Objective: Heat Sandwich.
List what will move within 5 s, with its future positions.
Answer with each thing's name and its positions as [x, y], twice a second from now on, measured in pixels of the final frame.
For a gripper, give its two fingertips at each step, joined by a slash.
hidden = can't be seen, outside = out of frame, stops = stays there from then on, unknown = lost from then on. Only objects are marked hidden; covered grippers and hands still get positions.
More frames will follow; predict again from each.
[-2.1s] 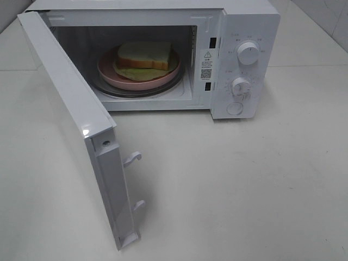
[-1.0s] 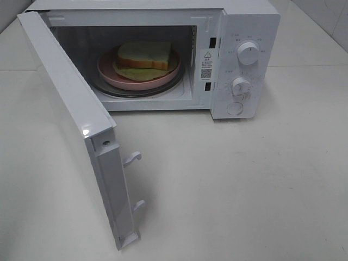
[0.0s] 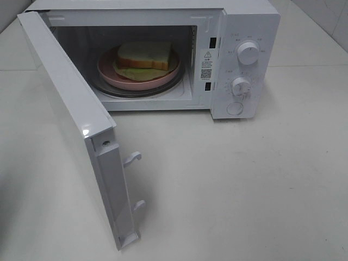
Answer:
white microwave door: [83, 124] [83, 124] [84, 123] [92, 119] [103, 112] [120, 92] [127, 77] [128, 70] [128, 66] stops
left gripper: outside outside [8, 100]/[11, 107] [41, 100]/[43, 107] [76, 97]/[78, 102] [118, 78]/[120, 84] [156, 58]/[158, 63] [178, 46]/[180, 50] [199, 44]/[202, 47] [209, 45]/[212, 48] [212, 46]/[215, 49]

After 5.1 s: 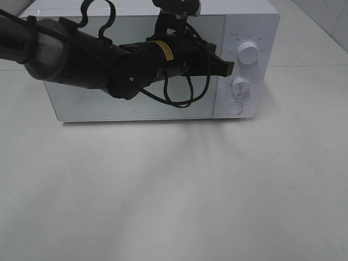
left gripper: [212, 46]/[215, 49] [204, 39]/[208, 42] [188, 50]/[193, 54] [185, 87]/[195, 91] [137, 91]/[147, 95] outside outside outside outside outside outside

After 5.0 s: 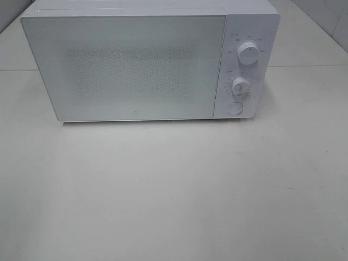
right gripper: outside outside outside outside outside outside outside outside [284, 50]/[306, 41] [259, 75]/[304, 70] [238, 97]/[283, 94]

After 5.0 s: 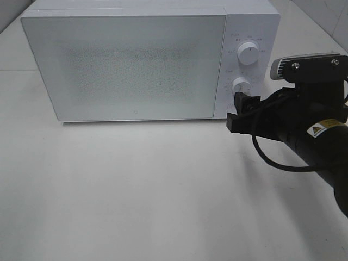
right gripper: [238, 97]/[283, 94] [243, 95]/[288, 94] [244, 95]/[287, 94] [235, 90]/[272, 90] [229, 85]/[262, 85] [226, 84]/[256, 84] [228, 85]/[253, 85] [232, 85]/[250, 85] [232, 84]/[250, 87] [234, 81]/[249, 90] [236, 79]/[247, 93]

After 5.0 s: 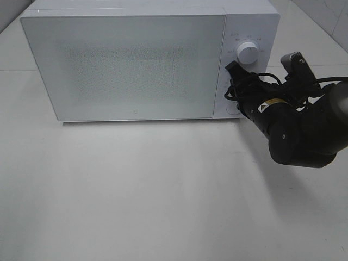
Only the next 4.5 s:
right gripper: [236, 79]/[247, 93] [239, 78]/[243, 94] [242, 77]/[240, 95] [243, 76]/[239, 95] [243, 76]/[238, 96] [237, 76]/[233, 101] [231, 76]/[227, 108] [225, 78]/[224, 116] [222, 88]/[223, 119] [220, 103]/[217, 117]

